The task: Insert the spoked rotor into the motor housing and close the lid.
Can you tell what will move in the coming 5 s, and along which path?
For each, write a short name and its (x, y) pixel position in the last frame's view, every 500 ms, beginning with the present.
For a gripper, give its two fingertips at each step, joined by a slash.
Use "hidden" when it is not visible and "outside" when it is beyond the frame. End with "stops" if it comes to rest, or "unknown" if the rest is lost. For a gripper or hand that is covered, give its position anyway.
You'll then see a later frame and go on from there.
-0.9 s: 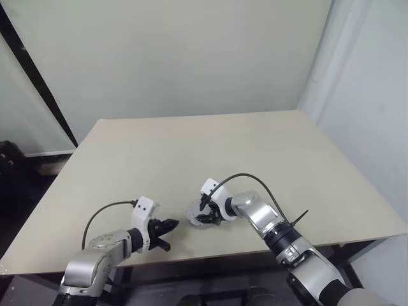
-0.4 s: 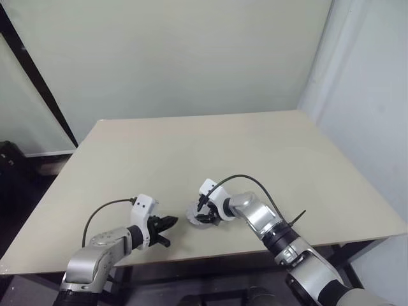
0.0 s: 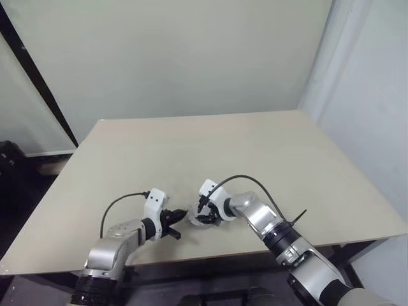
grey motor housing: (202, 215) (205, 215) (205, 215) (205, 215) (205, 215) (204, 215) (202, 214) (200, 215) (195, 210) (190, 202) (189, 200)
grey round lid: (201, 212) (204, 212) (204, 212) (205, 212) (204, 212) (203, 212) (201, 211) (198, 211) (193, 206) (189, 199) (188, 197)
left gripper: (187, 211)/(182, 213) (191, 213)/(186, 214) (193, 213)/(188, 213) (194, 212)/(189, 213) (194, 212)/(189, 213) (193, 213)/(188, 213) (191, 213)/(186, 214) (182, 204)/(176, 205) (171, 192)/(167, 195) (175, 190)/(172, 199) (183, 192)/(179, 204)
right gripper: (196, 218)/(204, 204) (198, 218)/(206, 204) (206, 206)/(220, 194) (211, 201)/(226, 198) (208, 203)/(221, 214) (207, 205)/(217, 215) (208, 206)/(215, 214) (206, 206)/(212, 213) (204, 203)/(208, 210) (200, 196)/(204, 204) (200, 194)/(203, 202)

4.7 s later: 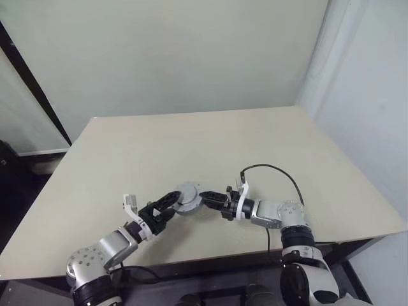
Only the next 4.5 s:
grey motor housing: (188, 200) (189, 200) (191, 200) (185, 196) (147, 182) (141, 186) (136, 190) (131, 196) (129, 201) hidden
grey round lid: (187, 196) (189, 197) (191, 197) (184, 193) (147, 180) (141, 184) (134, 188) (130, 194) (128, 198) hidden
left gripper: (180, 192)/(177, 204) (184, 192)/(180, 204) (187, 193)/(183, 204) (181, 189)/(178, 199) (145, 176)/(142, 185) (140, 180)/(138, 188) (136, 185)/(133, 191) (132, 188)/(124, 196) (147, 188)/(126, 194) (175, 187)/(146, 184)
right gripper: (199, 194)/(202, 201) (201, 194)/(204, 202) (201, 194)/(206, 203) (197, 192)/(208, 201) (198, 197)/(213, 190) (198, 202)/(212, 191) (197, 207)/(211, 191) (197, 210)/(211, 192) (206, 207)/(219, 190) (218, 200)/(231, 185)

